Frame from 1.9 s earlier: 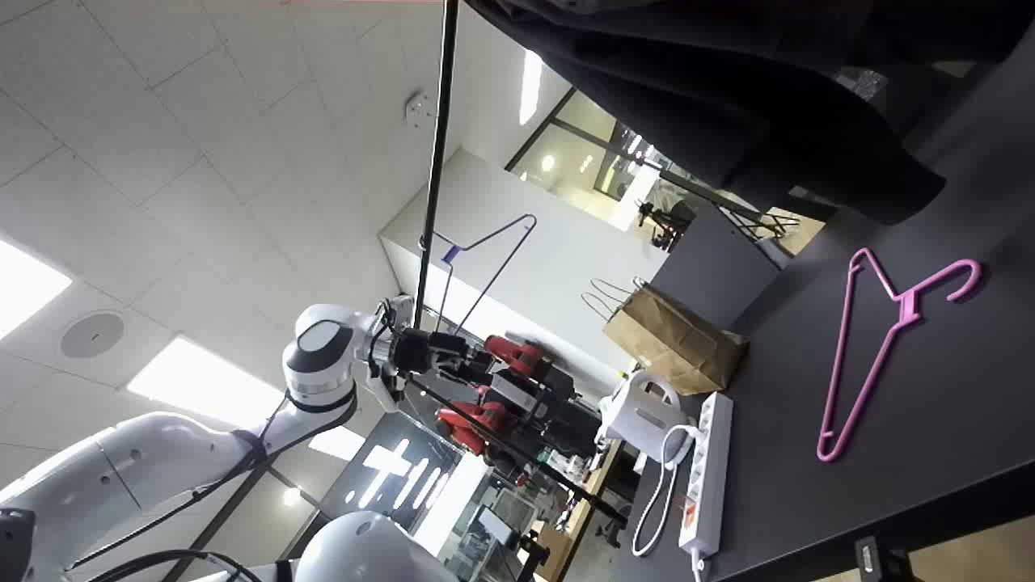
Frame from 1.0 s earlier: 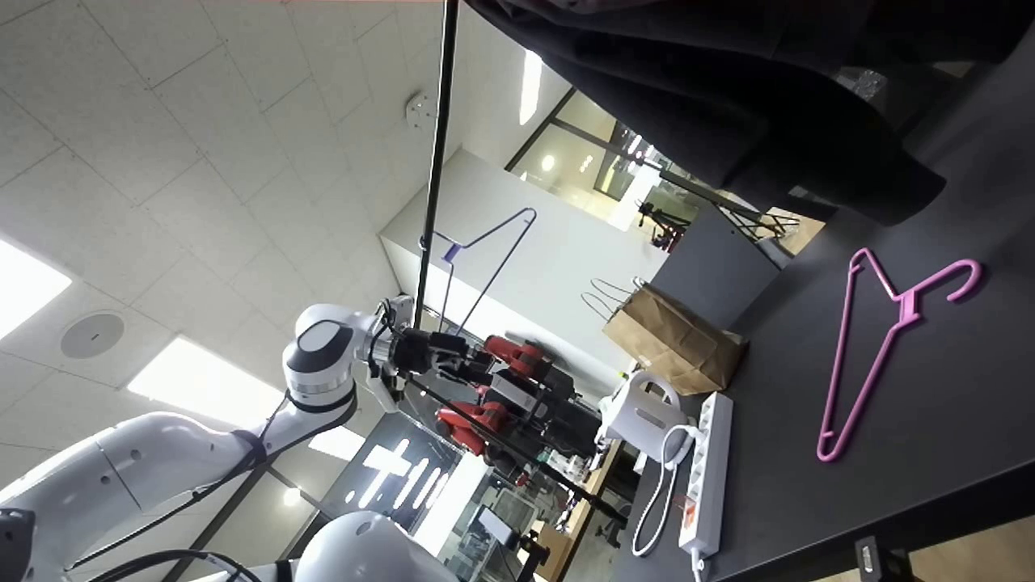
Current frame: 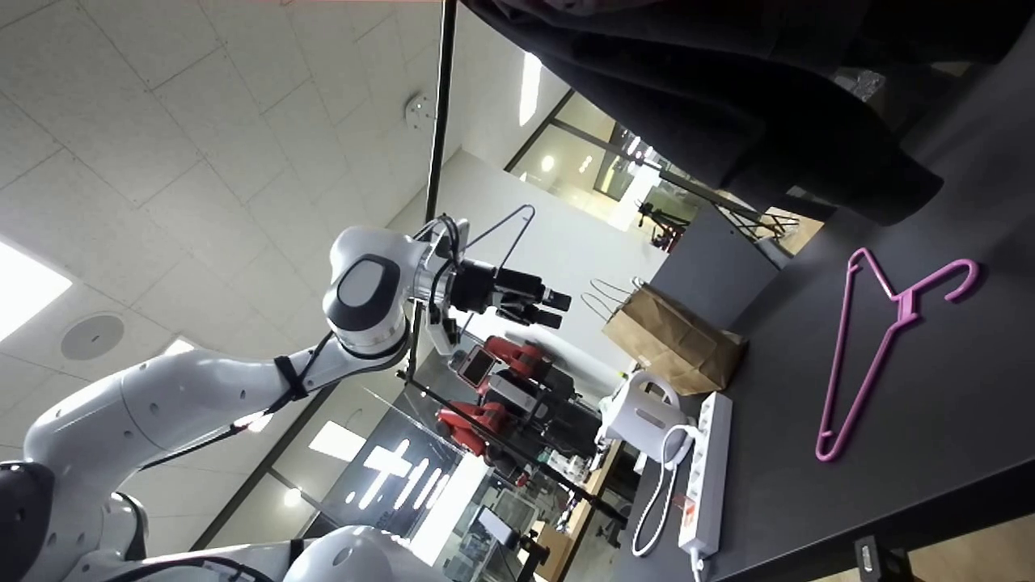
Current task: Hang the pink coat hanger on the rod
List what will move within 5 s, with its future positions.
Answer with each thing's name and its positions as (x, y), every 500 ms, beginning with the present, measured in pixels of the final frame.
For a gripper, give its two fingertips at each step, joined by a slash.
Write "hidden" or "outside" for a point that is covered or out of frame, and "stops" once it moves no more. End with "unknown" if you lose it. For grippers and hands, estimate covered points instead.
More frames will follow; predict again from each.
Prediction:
gripper: (569, 302)/(561, 321) (563, 302)/(555, 322) (602, 285)/(588, 297) (680, 289)/(657, 305) (712, 298)/(685, 319) (714, 290)/(686, 312) (759, 277)/(728, 297) (819, 290)/(782, 310) (844, 313)/(803, 332) (846, 321)/(805, 342) (858, 333)/(824, 348)

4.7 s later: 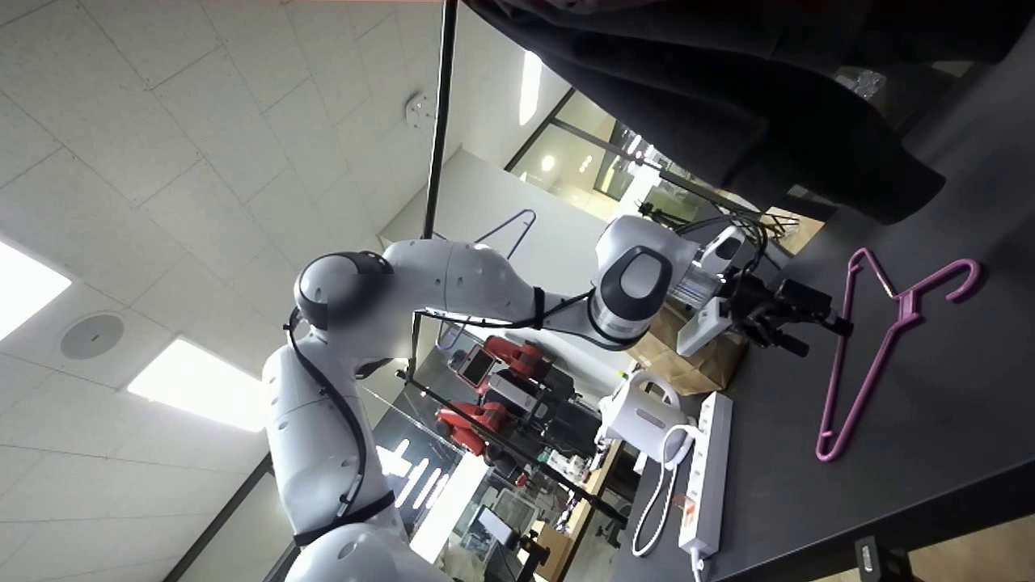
gripper: (851, 330)/(810, 351) (858, 331)/(830, 343) (848, 330)/(811, 347) (842, 329)/(802, 350) (846, 332)/(805, 355) (851, 341)/(826, 354) (845, 343)/(837, 347) (858, 335)/(849, 341) (856, 339)/(826, 360) (858, 345)/(835, 360) (853, 351)/(849, 354)

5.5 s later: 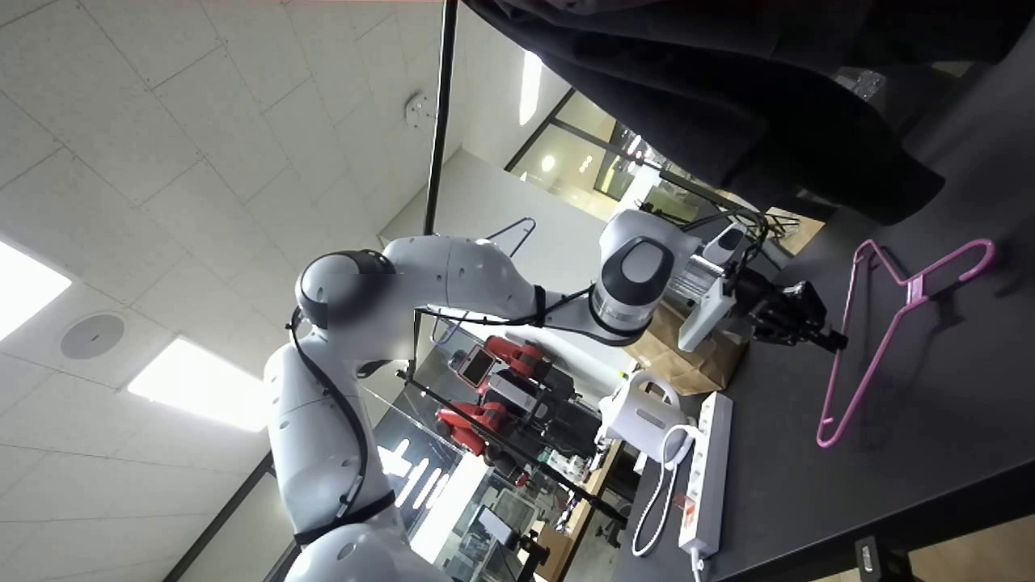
pink coat hanger: (886, 323) (817, 270) (768, 288) (749, 330) (741, 328) (729, 308) (699, 289) (674, 273) (655, 257) (601, 226) (565, 214)
gripper: (847, 344)/(843, 346) (793, 303)/(792, 307) (753, 325)/(753, 330) (731, 372)/(730, 377) (732, 372)/(730, 377) (729, 356)/(728, 361) (692, 317)/(693, 322) (686, 315)/(687, 320) (665, 294)/(667, 298) (608, 249)/(610, 253) (565, 229)/(566, 232)

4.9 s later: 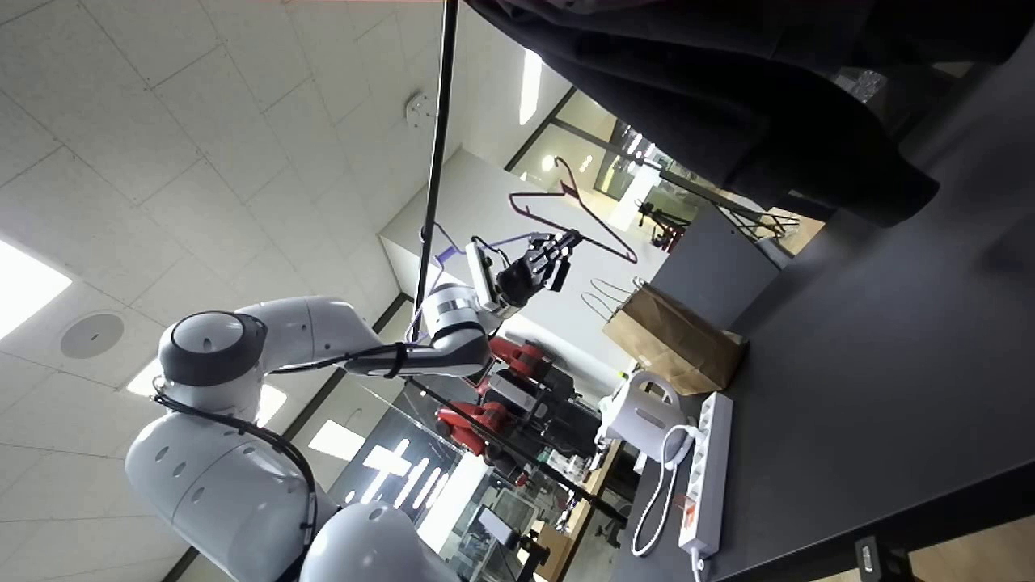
pink coat hanger: (571, 215) (547, 212) (524, 209) (512, 202) (473, 195) (455, 199) (454, 203) (457, 198) (471, 174) (497, 133) (498, 145)
purple coat hanger: (474, 275) (475, 267) (477, 259) (477, 252) (472, 273) (472, 276) (475, 269) (475, 265) stops
gripper: (577, 233)/(578, 237) (533, 223)/(535, 226) (530, 223)/(532, 226) (517, 215)/(519, 218) (479, 205)/(481, 207) (459, 211)/(462, 213) (468, 222)/(471, 224) (469, 223)/(473, 225) (475, 220)/(484, 225) (465, 218)/(498, 234) (476, 218)/(515, 243)

